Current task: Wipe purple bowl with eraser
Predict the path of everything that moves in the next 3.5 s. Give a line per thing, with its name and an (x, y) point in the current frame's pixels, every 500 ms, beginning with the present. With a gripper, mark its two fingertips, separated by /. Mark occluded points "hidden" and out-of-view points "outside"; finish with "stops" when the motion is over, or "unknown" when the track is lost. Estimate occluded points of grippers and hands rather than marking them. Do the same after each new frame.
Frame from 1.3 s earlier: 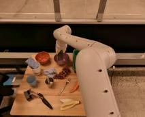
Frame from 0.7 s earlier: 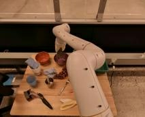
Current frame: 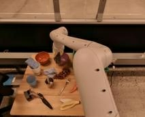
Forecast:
dark eraser: (58, 58) (63, 56) (58, 55) (61, 57) (61, 57) (58, 55) (56, 56) (58, 55)
purple bowl: (62, 59) (62, 59) (61, 59) (60, 59) (59, 60) stops
robot's right gripper: (58, 55)/(61, 55) (63, 54)/(65, 54) (59, 53)/(61, 52) (59, 57)/(61, 56) (63, 55)/(66, 55) (58, 52)/(60, 51) (56, 54)/(59, 53) (59, 53)/(62, 52)

